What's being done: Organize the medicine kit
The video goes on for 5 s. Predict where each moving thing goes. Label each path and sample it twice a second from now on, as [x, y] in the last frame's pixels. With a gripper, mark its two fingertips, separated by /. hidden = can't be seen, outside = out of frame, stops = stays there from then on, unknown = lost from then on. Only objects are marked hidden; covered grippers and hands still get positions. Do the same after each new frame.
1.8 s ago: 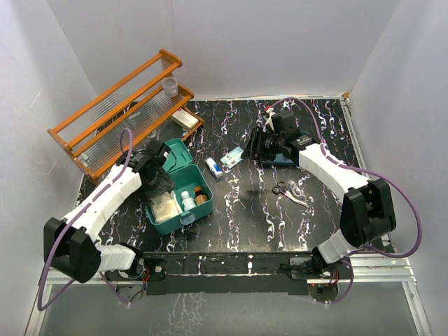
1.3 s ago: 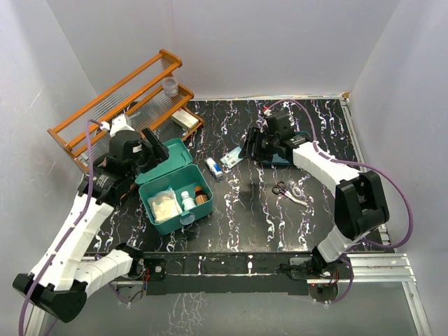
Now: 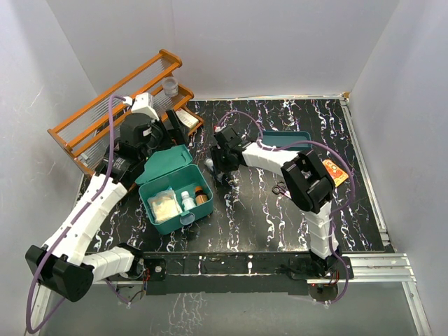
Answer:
white and blue wrapped roll: [213, 168] [217, 161] [223, 116] [218, 109] [217, 111] [216, 120] [204, 131] [192, 152] [186, 170] [184, 183] [184, 184]
robot's left gripper: [164, 134]/[187, 128] [180, 137]/[200, 131] [199, 122]/[213, 115] [212, 114]/[219, 108] [212, 115]/[217, 110] [213, 114]/[215, 112] [205, 123]/[208, 123] [190, 147]/[193, 150] [186, 165]/[189, 169] [188, 179]/[190, 182] [186, 175]/[192, 183]
robot's right gripper: [215, 172]/[222, 171] [221, 168]/[223, 168] [225, 123]/[227, 124] [218, 119]/[220, 119] [217, 120]/[219, 121] [216, 125]/[221, 126] [227, 128]/[237, 127] [236, 137]/[248, 138] [239, 138]/[251, 140] [237, 147]/[249, 150] [237, 148]/[249, 150]

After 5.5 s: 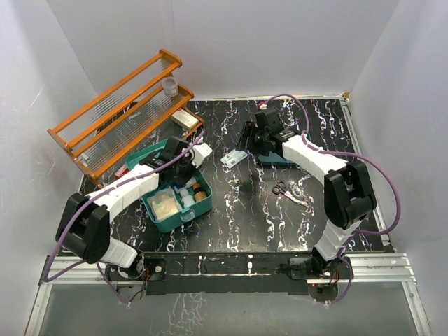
clear tape roll: [297, 191] [297, 191] [297, 191] [297, 191] [297, 191] [297, 191] [297, 191] [297, 191] [295, 189] [288, 164] [280, 141]
robot's left gripper: [188, 176]/[190, 178] [191, 181]/[191, 182] [190, 178]/[193, 181] [181, 158]/[192, 163] [183, 125]/[204, 129] [214, 123]/[230, 128] [223, 127]/[238, 132] [224, 127]/[239, 133] [224, 127]/[239, 133] [221, 129]/[237, 135] [219, 126]/[235, 132]
robot's right gripper: [238, 148]/[250, 151] [241, 153]/[253, 155] [242, 151]/[255, 153] [245, 147]/[258, 150] [268, 142]/[282, 147] [291, 156]/[305, 162] [297, 183]/[305, 186] [298, 194]/[302, 195] [298, 190]/[298, 190] [294, 152]/[294, 152] [285, 143]/[285, 143]

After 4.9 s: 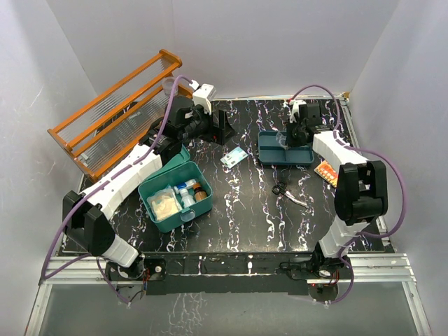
clear tape roll: [282, 139] [271, 148] [274, 154] [275, 155] [275, 155] [275, 155] [274, 155] hidden [272, 178] stops
dark blue divided tray: [285, 148] [285, 148] [285, 148] [285, 148] [285, 148] [285, 148] [282, 151] [275, 165] [272, 171] stops
robot's left gripper: [219, 127]/[235, 133] [217, 126]/[234, 133] [215, 122]/[232, 129] [212, 122]/[229, 130] [194, 121]/[213, 127] [195, 128]/[214, 133] [195, 129]/[215, 135] [205, 127]/[226, 131] [221, 144]/[234, 147] [226, 157]/[233, 160] [227, 158]/[230, 159]
robot's right gripper: [286, 142]/[286, 142] [276, 151]/[276, 151] [276, 152]/[282, 148] [281, 139]/[290, 137] [279, 151]/[292, 152] [253, 152]/[264, 154] [245, 159]/[254, 159] [252, 189]/[261, 187] [262, 170]/[273, 170] [278, 168]/[289, 171] [282, 172]/[292, 176]

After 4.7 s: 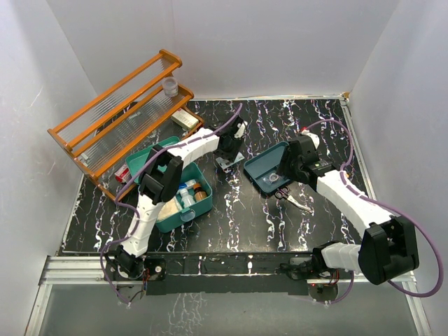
clear tape roll: [272, 178] [273, 178] [273, 177] [268, 177] [260, 177] [255, 178] stops
dark blue divided tray: [272, 169] [272, 169] [272, 168] [266, 167] [261, 167] stops
light blue flat packet: [230, 159] [230, 158] [228, 161] [231, 154] [243, 149] [259, 153] [273, 160] [274, 158] [273, 160] stops
robot's left gripper: [226, 158]/[232, 160] [228, 159]/[228, 159] [226, 163]/[226, 163] [232, 154]/[232, 154] [240, 153]/[240, 153] [264, 152]/[264, 152] [272, 164]/[272, 164] [274, 158]/[274, 158] [271, 162]/[272, 162] [268, 156]/[276, 156] [240, 149]/[249, 149]
robot's right gripper: [280, 171]/[290, 174] [283, 172]/[293, 176] [287, 176]/[296, 180] [282, 177]/[285, 178] [265, 176]/[272, 180] [291, 164]/[300, 170] [297, 174]/[306, 180] [294, 177]/[303, 183] [294, 178]/[302, 184] [295, 173]/[303, 179] [284, 159]/[286, 160]

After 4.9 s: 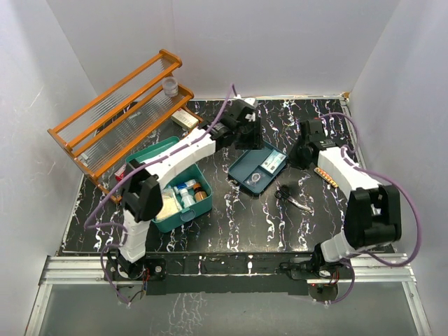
black-handled scissors: [291, 198] [291, 198] [291, 198] [291, 198] [291, 198] [289, 200] [284, 204] [285, 205] [283, 202] [281, 197] [279, 191]
robot's left gripper: [252, 146]/[261, 146] [226, 150]/[235, 150] [222, 141]/[234, 143] [230, 142]/[241, 147] [233, 142]/[244, 147] [234, 142]/[245, 146] [234, 142]/[245, 146] [234, 139]/[245, 144] stops
robot's right gripper: [287, 162]/[290, 164] [274, 157]/[276, 158] [276, 155]/[282, 158] [286, 159]/[303, 167] [284, 192]/[303, 199] [281, 196]/[297, 200] [277, 204]/[288, 207] [277, 199]/[287, 199] [275, 193]/[280, 193] [273, 188]/[279, 188] [279, 186]/[284, 186]

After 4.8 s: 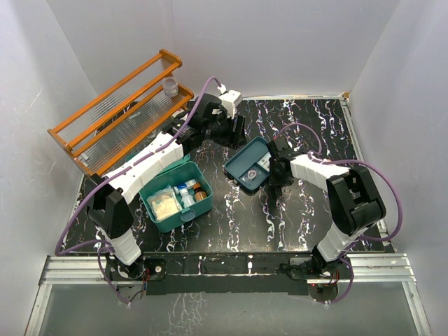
teal medicine box with hinged lid: [172, 186] [172, 186] [173, 187] [174, 188] [174, 188] [174, 188] [174, 188] [174, 188] [175, 189] [180, 188] [191, 181]
white and blue wrapped roll: [185, 186] [185, 186] [185, 186] [185, 186] [185, 186] [185, 186] [185, 186] [185, 186] [187, 185] [192, 182] [203, 175]
black-handled scissors: [280, 193] [278, 186] [272, 176] [254, 158] [247, 156] [247, 156] [248, 156] hidden hidden hidden hidden
robot's left gripper: [234, 137]/[245, 142] [232, 136]/[244, 140] [224, 131]/[237, 135] [217, 125]/[231, 129] [215, 126]/[229, 130] [213, 126]/[228, 130] [180, 147]/[198, 149] [150, 162]/[170, 158] [153, 144]/[173, 138] [155, 157]/[174, 151] [176, 174]/[190, 171]
robot's right gripper: [275, 185]/[280, 185] [281, 181]/[285, 181] [272, 160]/[276, 162] [258, 147]/[262, 150] [251, 148]/[254, 151] [248, 142]/[254, 149] [246, 139]/[257, 144] [198, 170]/[210, 164] [202, 179]/[208, 175] [212, 171]/[215, 169] [226, 159]/[230, 157]

